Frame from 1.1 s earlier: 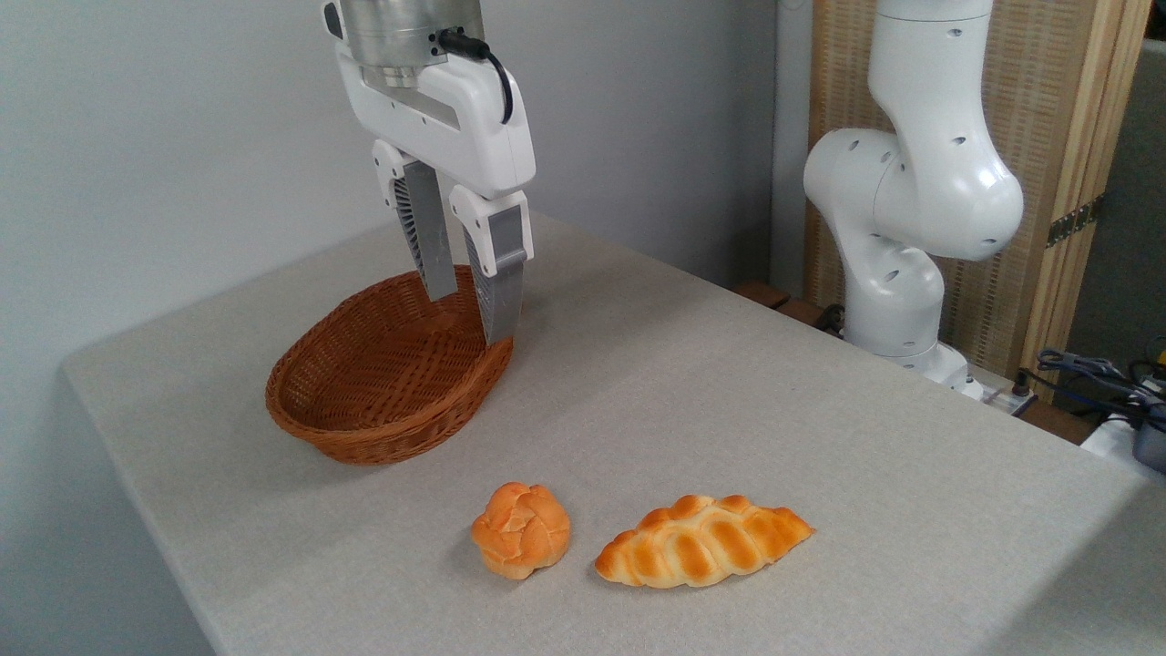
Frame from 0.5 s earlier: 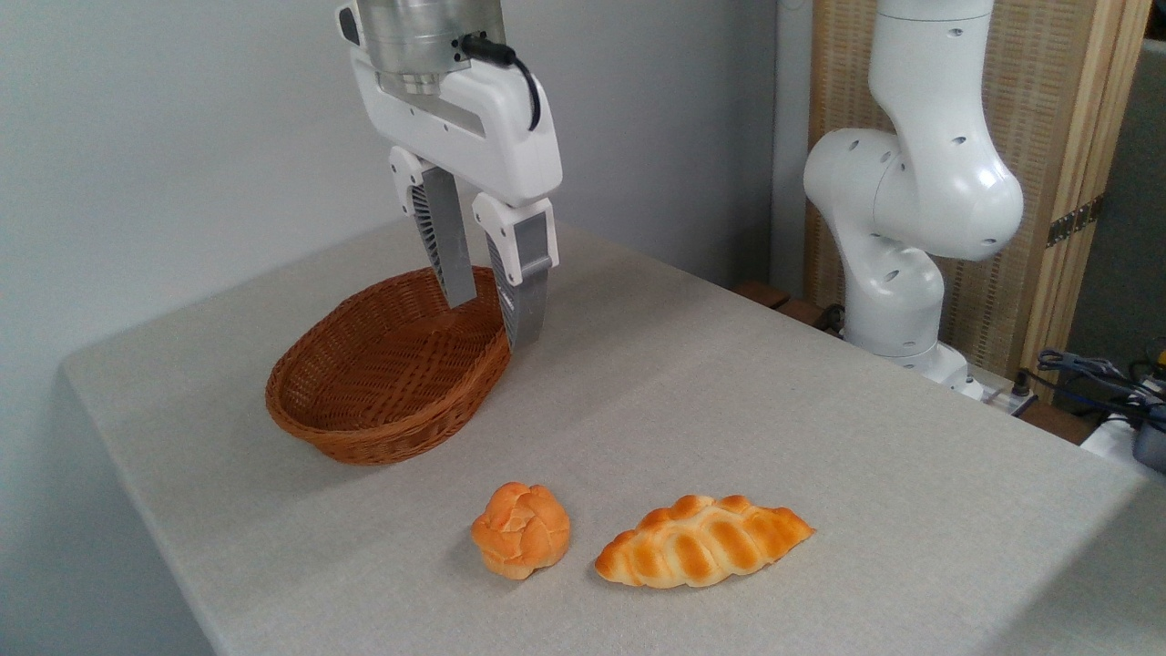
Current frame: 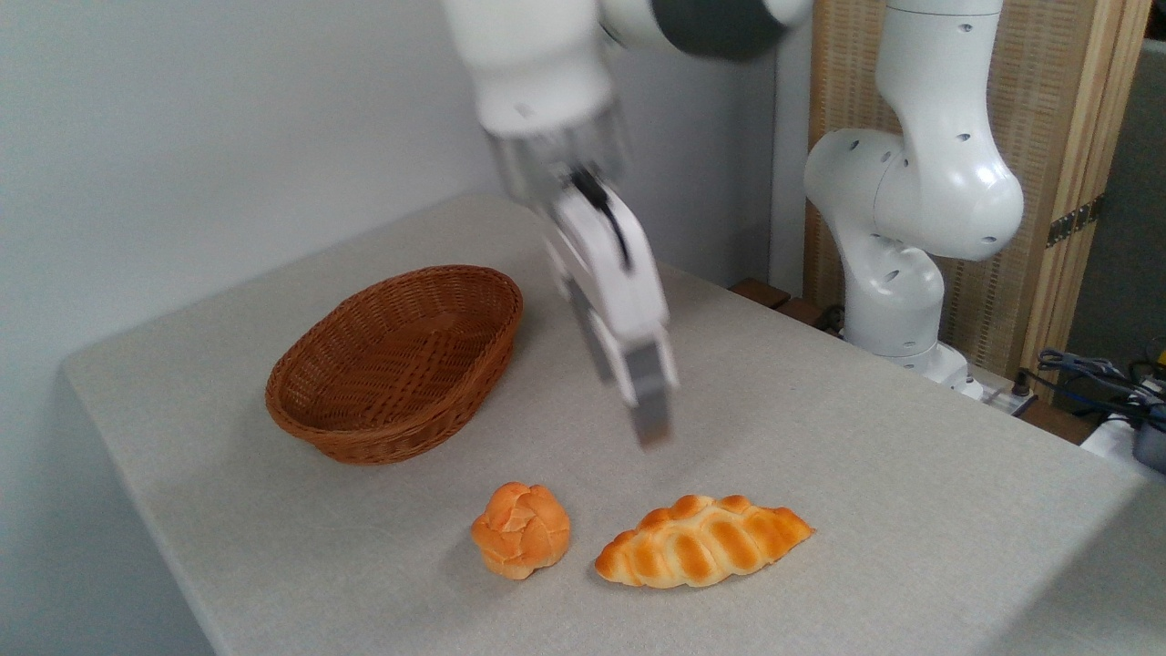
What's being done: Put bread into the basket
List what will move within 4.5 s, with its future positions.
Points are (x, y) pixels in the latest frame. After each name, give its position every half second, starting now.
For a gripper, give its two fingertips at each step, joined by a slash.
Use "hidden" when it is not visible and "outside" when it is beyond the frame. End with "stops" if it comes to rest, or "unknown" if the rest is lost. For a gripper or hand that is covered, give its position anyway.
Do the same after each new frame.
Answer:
long croissant-shaped bread: (701, 543) (701, 538) (701, 533) (700, 524) (695, 510) (508, 365) (387, 337) (371, 373) (377, 392) (377, 392)
robot gripper: (609, 383)/(654, 445) (637, 437)/(679, 498) (665, 492)/(705, 551) (680, 517)/(713, 569) (677, 496)/(697, 535) (489, 352)/(516, 384) (370, 323)/(402, 356) (346, 333)/(389, 372) (385, 324)/(438, 367) (447, 304)/(509, 351)

